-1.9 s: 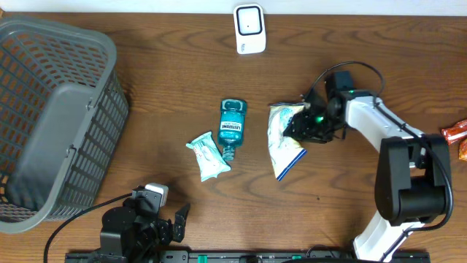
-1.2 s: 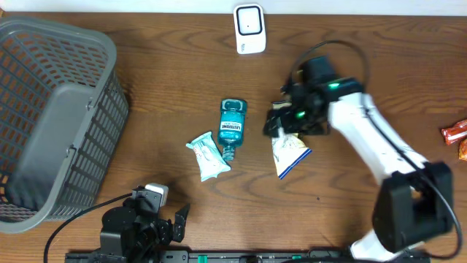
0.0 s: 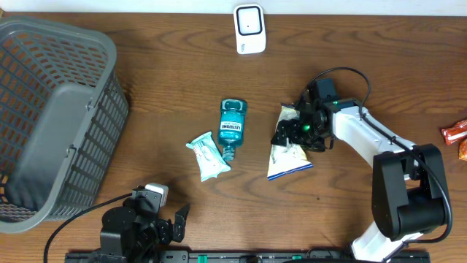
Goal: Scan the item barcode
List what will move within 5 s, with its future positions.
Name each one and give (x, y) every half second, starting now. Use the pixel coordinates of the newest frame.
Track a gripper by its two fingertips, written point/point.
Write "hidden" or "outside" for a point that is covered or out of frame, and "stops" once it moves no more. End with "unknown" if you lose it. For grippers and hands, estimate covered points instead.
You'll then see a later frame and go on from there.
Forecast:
white snack bag with blue trim: (290, 143) (293, 138) (300, 141) (304, 148) (271, 114) (254, 77) (244, 42) (233, 7) (330, 9) (427, 11) hidden
robot's right gripper: (274, 142)/(298, 146) (283, 139)/(284, 139) (290, 147)/(290, 146) (296, 156)/(297, 155) (267, 120)/(268, 119) (244, 59)/(245, 58) (238, 11)/(239, 10) (233, 2)/(233, 1) (262, 12)/(263, 11) (428, 39)/(429, 38) outside

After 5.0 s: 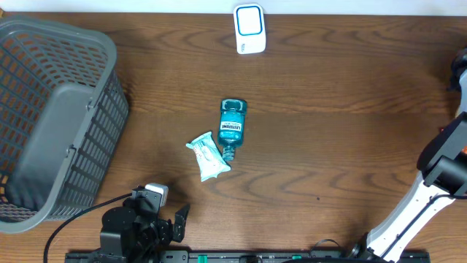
teal mouthwash bottle: (231, 127) (231, 127) (231, 127) (231, 127) (231, 127) (233, 126) (240, 130) (244, 134) (244, 137) (244, 139) (249, 140)
robot's right gripper: outside (432, 43)/outside (251, 65)/(281, 71) (214, 134)/(249, 132) (215, 147)/(242, 143) (224, 152)/(233, 151) (246, 162)/(253, 160) (250, 156)/(257, 154) (256, 139)/(266, 136) (239, 146)/(268, 137) (240, 147)/(256, 142)

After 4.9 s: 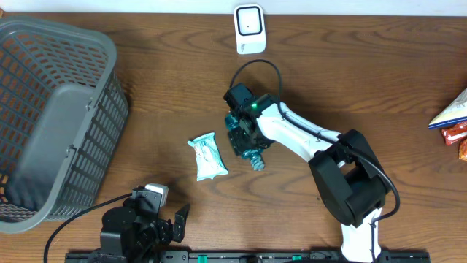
teal mouthwash bottle: (245, 138) (262, 149) (268, 143) (271, 153) (276, 151) (281, 176) (289, 196) (297, 215) (299, 224) (301, 217) (301, 199)
robot's right gripper: (237, 148)/(258, 141) (255, 160)/(274, 155) (262, 156)/(281, 149) (267, 165)/(285, 157) (269, 161)/(288, 156) (274, 182)/(293, 181) (284, 205)/(304, 204) (293, 229)/(314, 229) (293, 230)/(314, 231) (290, 224)/(314, 226) (290, 200)/(313, 202)

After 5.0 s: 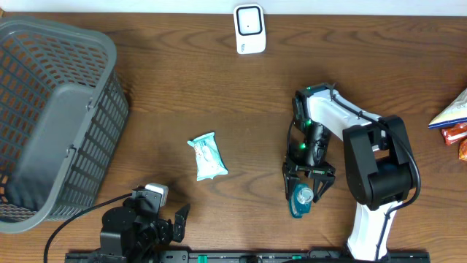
teal mouthwash bottle: (301, 199) (301, 199) (301, 199) (301, 199) hidden hidden hidden (281, 186) hidden (281, 174) hidden
robot's right gripper: (290, 200)/(313, 202) (278, 168)/(312, 169) (316, 137)/(363, 141) (291, 183)/(330, 190) (277, 188)/(316, 193) (284, 183)/(305, 186) (273, 174)/(290, 173) (257, 167)/(296, 159) (264, 181)/(301, 177) (268, 174)/(301, 174) (263, 166)/(300, 164)

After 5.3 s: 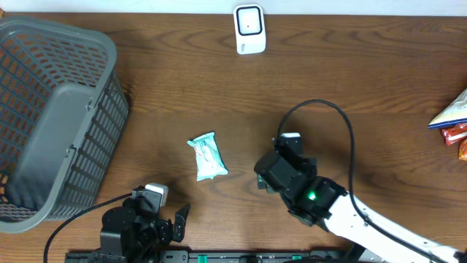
teal mouthwash bottle: hidden hidden hidden hidden (269, 193) (268, 192) (265, 183) (246, 157) (227, 146) (224, 153) (224, 157)
robot's right gripper: (264, 164)/(298, 162) (279, 160)/(283, 160) (266, 156)/(299, 150) (254, 172)/(290, 174) (243, 180)/(270, 201) (255, 187)/(270, 212) (256, 185)/(267, 198) (233, 153)/(248, 159) (214, 151)/(228, 152) (219, 162)/(230, 163) (222, 166)/(237, 172)

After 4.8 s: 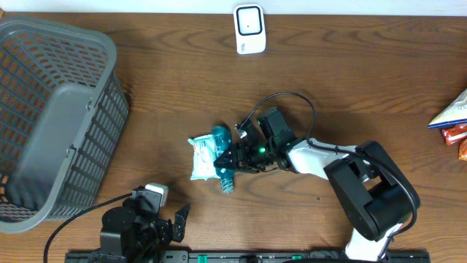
teal mouthwash bottle: (223, 156) (225, 159) (227, 160) (227, 160) (224, 161) (210, 164) (198, 167) (198, 168) (198, 169) (211, 162) (232, 150)
mint green wipes packet: (204, 157) (203, 157) (202, 157) (202, 157) (199, 158) (187, 163) (177, 167) (175, 170) stops
robot's right gripper: (217, 165)/(229, 168) (229, 163)/(245, 172) (244, 166)/(277, 168) (219, 157)/(252, 154) (219, 175)/(233, 173) (216, 175)/(229, 171) (206, 186)/(212, 180) (210, 171)/(226, 159) (198, 161)/(223, 143) (200, 160)/(223, 147) (239, 133)/(247, 130)

